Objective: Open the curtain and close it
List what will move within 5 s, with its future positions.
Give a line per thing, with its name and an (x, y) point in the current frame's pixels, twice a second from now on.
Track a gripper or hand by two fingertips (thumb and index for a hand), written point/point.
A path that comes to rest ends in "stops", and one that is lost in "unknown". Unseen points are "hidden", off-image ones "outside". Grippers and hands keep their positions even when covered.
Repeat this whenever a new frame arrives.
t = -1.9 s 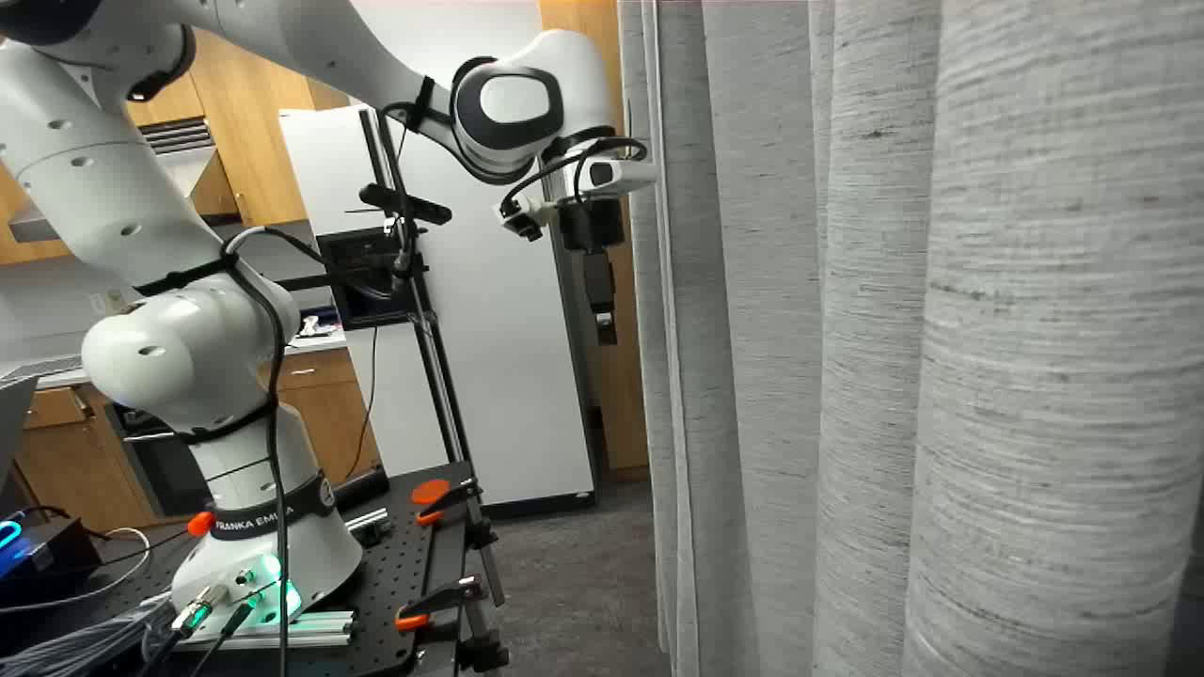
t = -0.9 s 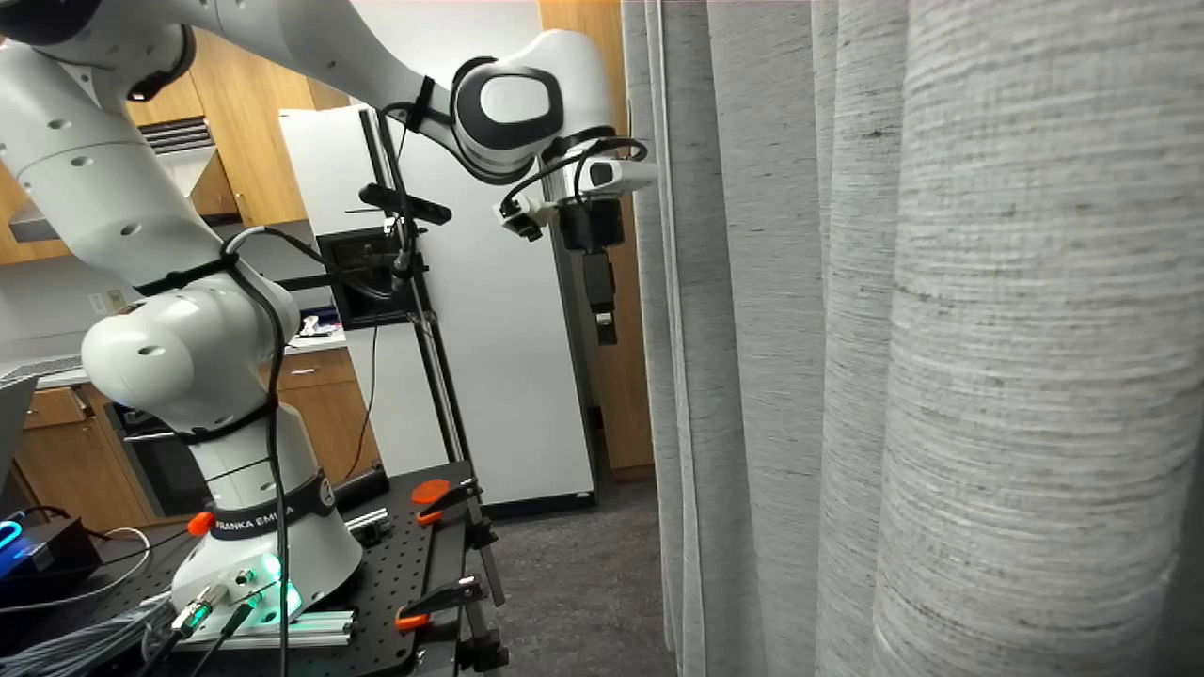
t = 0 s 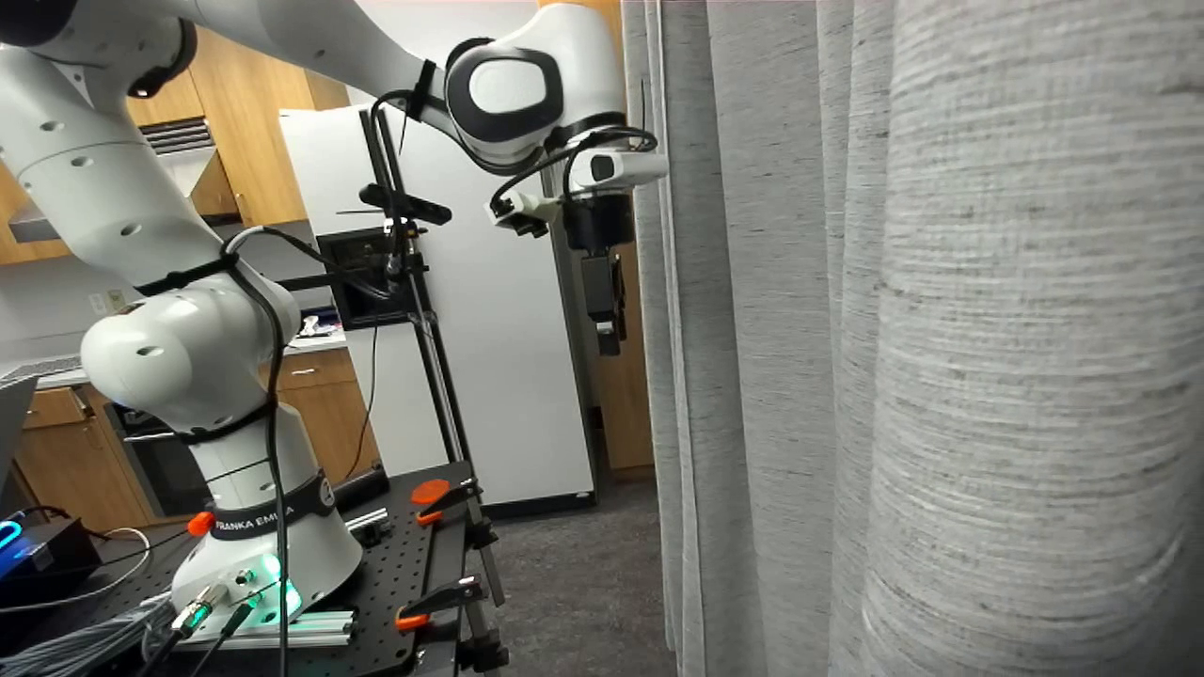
gripper: (612, 355)/(619, 342) (613, 374)/(636, 353) (606, 418)/(653, 382) (609, 416)/(653, 380) (604, 454)/(661, 413) (605, 530)/(700, 466) (696, 500)/(805, 408) (984, 345)/(982, 269) (1019, 324)/(996, 243) (1103, 293)/(1040, 228) outside

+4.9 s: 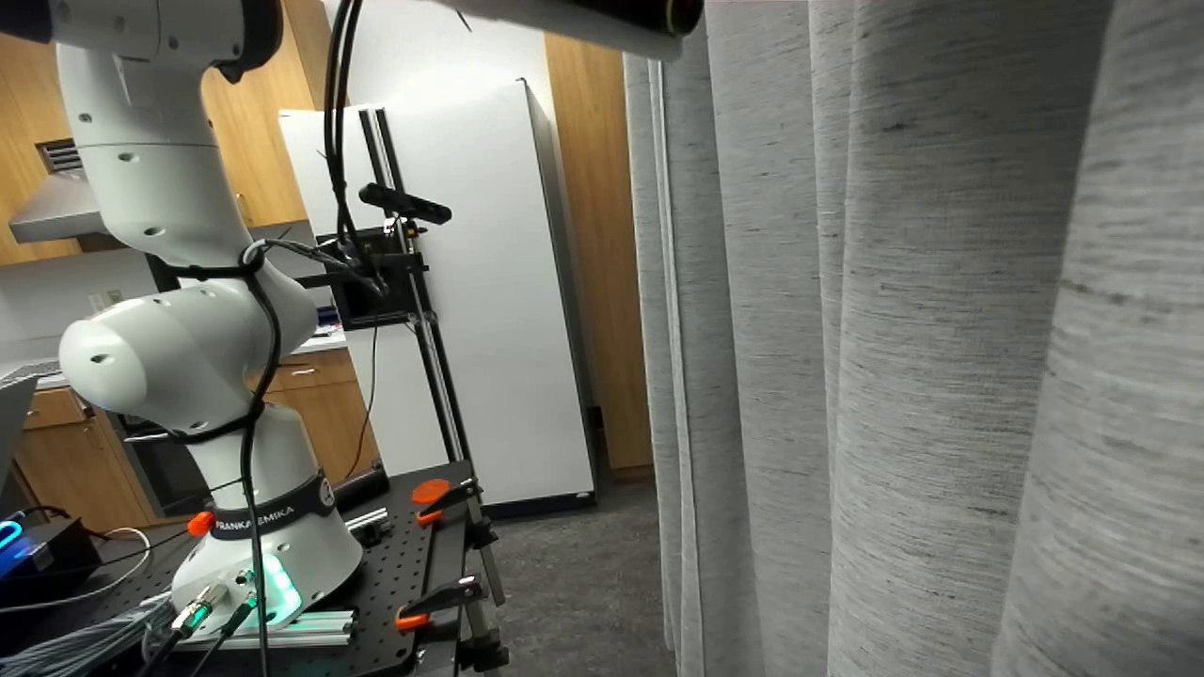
grey fabric curtain: (924, 335) (924, 335) (924, 335) (924, 335) (924, 335) (924, 335) (924, 335) (912, 334) (822, 332) (727, 338) (692, 332)
human hand on the left: outside outside outside outside outside outside outside (58, 464)/(61, 492) (74, 457)/(72, 484) (90, 453)/(90, 476) (85, 454)/(87, 478)
human hand on the right: outside outside outside outside outside outside outside (56, 198)/(76, 225) (166, 258)/(184, 269) outside outside
gripper: outside outside outside outside outside outside outside outside outside outside (633, 23)/(632, 25)

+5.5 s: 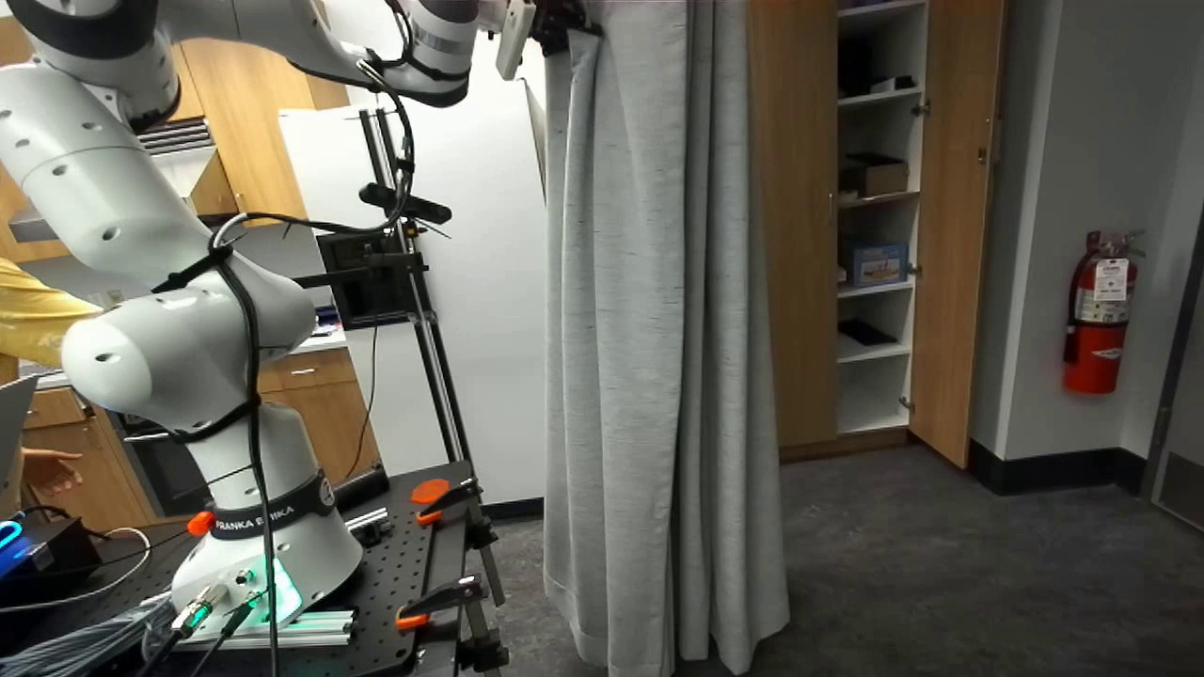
grey fabric curtain: (658, 327) (685, 330) (720, 333) (744, 333) (732, 333) (737, 334) (740, 335) (743, 335) (757, 335) stops
human hand on the left: (81, 455)/(85, 480) (83, 454)/(86, 478) (87, 453)/(87, 478) (87, 455)/(87, 480) (90, 457)/(88, 483) (89, 459)/(87, 484) (90, 460)/(88, 485) (92, 462)/(88, 488) (91, 463)/(87, 489) (85, 468)/(80, 493) (75, 476)/(69, 499)
human hand on the right: outside outside outside (176, 252)/(195, 265) (152, 246)/(175, 257) (136, 241)/(163, 254) (113, 238)/(141, 255) (78, 244)/(72, 268) (31, 252)/(17, 276) outside outside
gripper: (600, 33)/(599, 34) (618, 36)/(617, 37) (651, 38)/(651, 39) (673, 39)/(672, 40) (690, 38)/(690, 39) (706, 37)/(704, 41) (712, 50)/(699, 85) (703, 67)/(684, 119) (671, 89)/(659, 141) (647, 92)/(640, 144) (650, 95)/(642, 146)

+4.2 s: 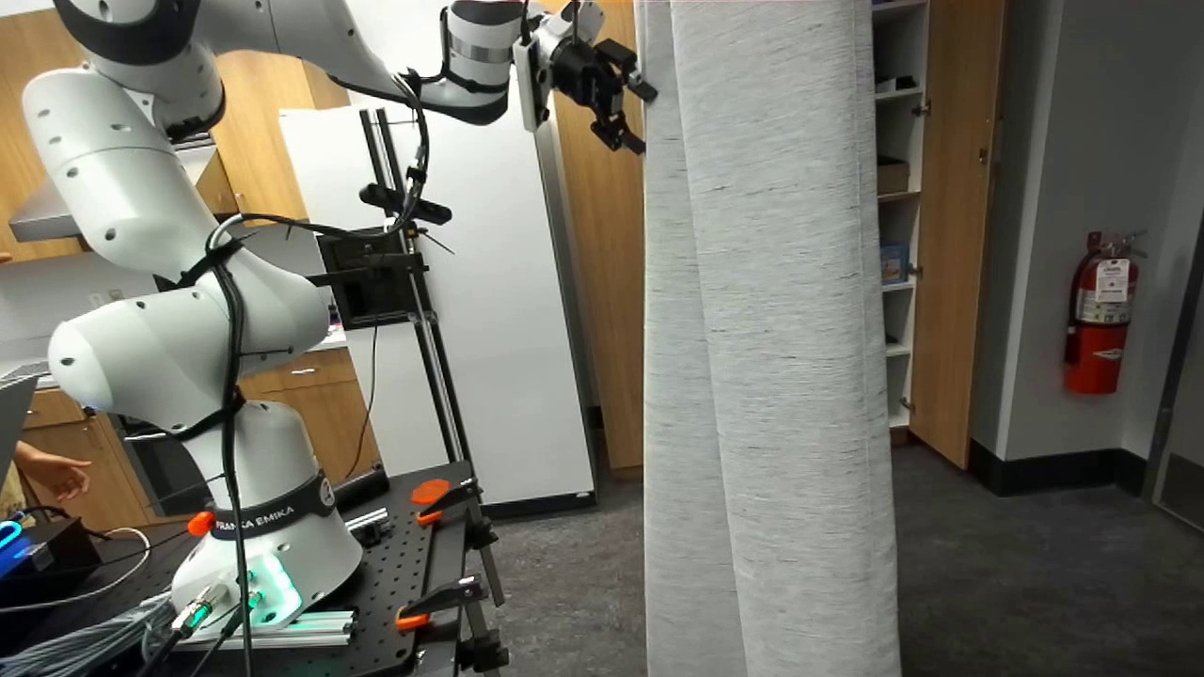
human hand on the left: (90, 463)/(87, 489) (81, 471)/(76, 495) (71, 479)/(65, 502) (62, 487)/(54, 508) (55, 481)/(51, 504) (53, 488)/(46, 508) (51, 496)/(42, 513) (35, 504)/(25, 519) (19, 505)/(12, 519) (23, 501)/(17, 516) (23, 513)/(13, 523)
gripper: (653, 96)/(645, 146) (649, 94)/(642, 146) (650, 95)/(642, 146) (629, 121)/(626, 164) (593, 151)/(603, 184) (507, 211)/(549, 239) (446, 247)/(508, 276) (451, 247)/(514, 276) (533, 244)/(588, 255) (640, 231)/(665, 233) (664, 223)/(675, 231)

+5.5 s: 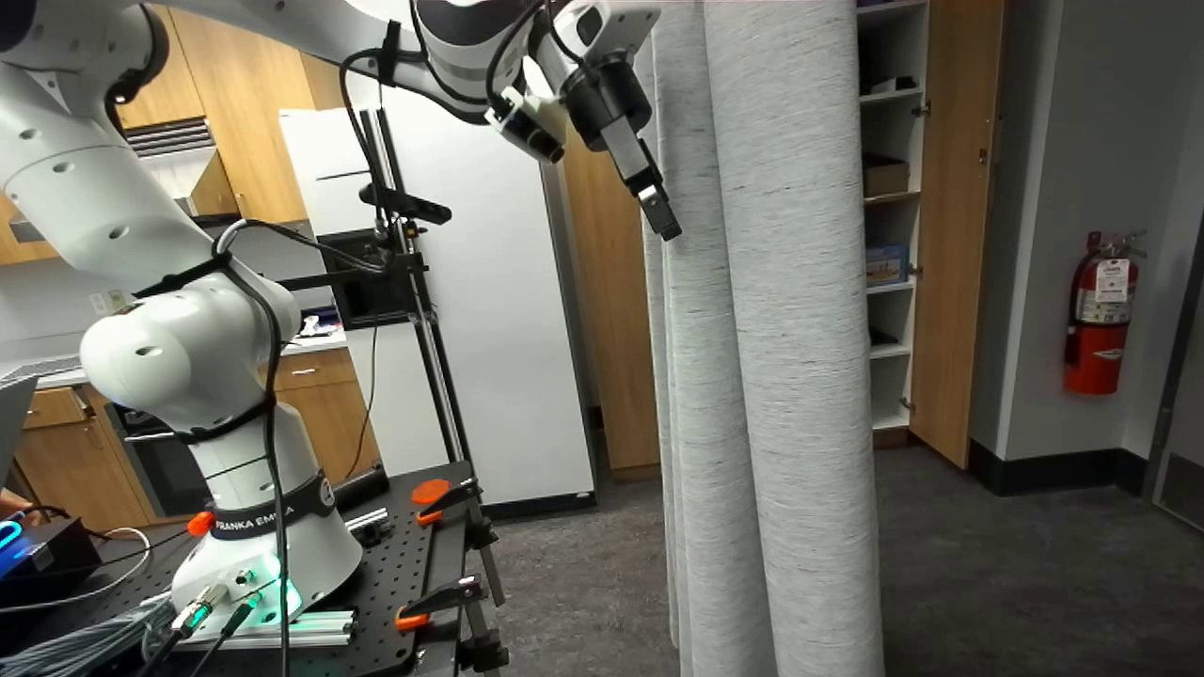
grey fabric curtain: (762, 335) (760, 335) (765, 335) (776, 335) (778, 335) (782, 335) (789, 334) (822, 332) (897, 330) (922, 335) (926, 335)
gripper: (668, 228)/(675, 237) (735, 201)/(715, 214) (795, 124)/(764, 147) outside/(788, 31) outside outside outside outside outside outside outside

